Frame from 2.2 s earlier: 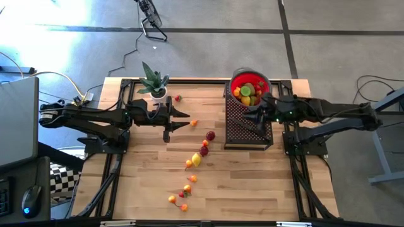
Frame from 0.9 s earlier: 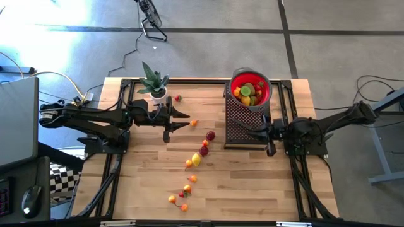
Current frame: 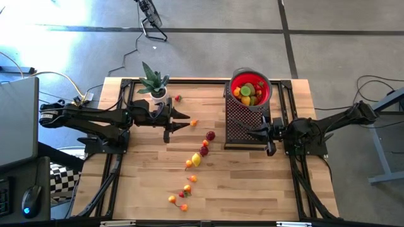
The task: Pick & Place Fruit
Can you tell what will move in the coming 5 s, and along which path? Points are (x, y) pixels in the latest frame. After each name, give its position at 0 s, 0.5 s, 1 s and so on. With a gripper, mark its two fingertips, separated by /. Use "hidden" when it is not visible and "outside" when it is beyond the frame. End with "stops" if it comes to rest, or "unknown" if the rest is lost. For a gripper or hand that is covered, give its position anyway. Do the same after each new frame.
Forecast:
robot's left gripper: (190, 118)/(190, 124) (191, 121)/(190, 126) (190, 131)/(189, 137) (187, 142)/(187, 148) (186, 149)/(187, 155) (186, 154)/(188, 159) (181, 160)/(184, 164) (181, 157)/(186, 163) (180, 153)/(188, 162) (184, 160)/(192, 169) (184, 160)/(192, 169)

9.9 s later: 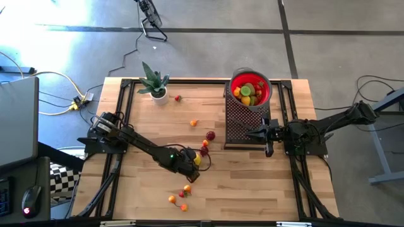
yellow-orange cherry: hidden hidden hidden hidden hidden hidden hidden hidden (234, 114) (241, 110) (247, 107)
robot's left gripper: (187, 165)/(191, 169) (187, 163)/(193, 169) (188, 159)/(194, 165) (188, 160)/(193, 166) (188, 161)/(192, 166) (188, 162)/(192, 166) (188, 160)/(191, 164) (207, 142)/(209, 147) (235, 114)/(237, 121) (243, 103)/(245, 110) (251, 104)/(252, 110)
robot's right gripper: (246, 134)/(245, 134) (246, 134)/(245, 134) (246, 134)/(245, 134) (246, 134)/(245, 134) (246, 134)/(245, 134) (246, 134)/(245, 134) (246, 135)/(246, 135) (246, 138)/(246, 138) (246, 138)/(246, 138) (246, 129)/(246, 129) (246, 126)/(246, 126)

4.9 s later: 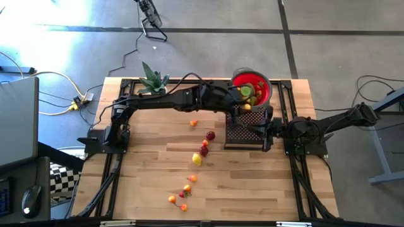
yellow-orange cherry: (247, 107) (248, 107) (249, 111) (250, 116) (251, 123) (253, 126) stops
robot's left gripper: (250, 104)/(251, 110) (251, 104)/(252, 110) (251, 103)/(252, 109) (254, 111)/(254, 118) (256, 121)/(255, 128) stops
robot's right gripper: (246, 125)/(246, 125) (246, 127)/(246, 126) (246, 127)/(246, 126) (247, 127)/(248, 118) (248, 133)/(247, 125) (248, 137)/(247, 129) (248, 138)/(247, 130) (247, 134)/(247, 129) stops

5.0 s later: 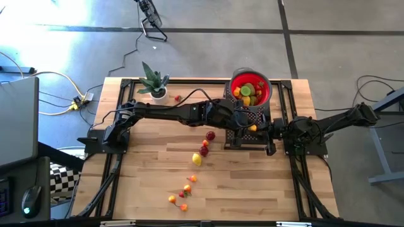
yellow-orange cherry: (252, 128) (252, 128) (252, 129) (252, 129) (252, 129) (252, 129) (251, 129) (251, 126) (251, 117) (251, 102) (249, 92)
robot's left gripper: (257, 124)/(256, 130) (257, 123)/(257, 130) (257, 120)/(257, 133) (257, 120)/(257, 133) (257, 120)/(257, 133) (256, 121)/(256, 134) (257, 118)/(257, 131) (249, 118)/(250, 131) (219, 115)/(219, 128) (206, 118)/(206, 131) (203, 120)/(203, 133)
robot's right gripper: (247, 132)/(247, 131) (247, 132)/(247, 131) (247, 132)/(247, 132) (247, 132)/(247, 132) (247, 132)/(247, 132) (247, 132)/(247, 132) (247, 132)/(247, 132) (247, 132)/(247, 132) (247, 121)/(247, 121) (249, 107)/(250, 107) (250, 96)/(250, 96)

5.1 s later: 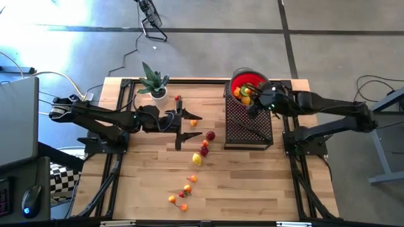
yellow-orange cherry: (248, 91) (256, 86) (258, 91) stops
robot's left gripper: (203, 119)/(203, 133) (203, 119)/(203, 133) (203, 119)/(203, 133) (203, 120)/(203, 134) (203, 120)/(203, 134) (203, 122)/(203, 135) (203, 123)/(203, 134) (202, 121)/(203, 132) (195, 142)/(195, 155) (192, 149)/(191, 162) (194, 149)/(193, 162)
robot's right gripper: (250, 96)/(250, 96) (257, 92)/(257, 92) (256, 91)/(260, 89) (254, 93)/(256, 90) (238, 118)/(238, 118) (237, 140)/(237, 140) (244, 154)/(244, 154) (243, 158)/(243, 158) stops

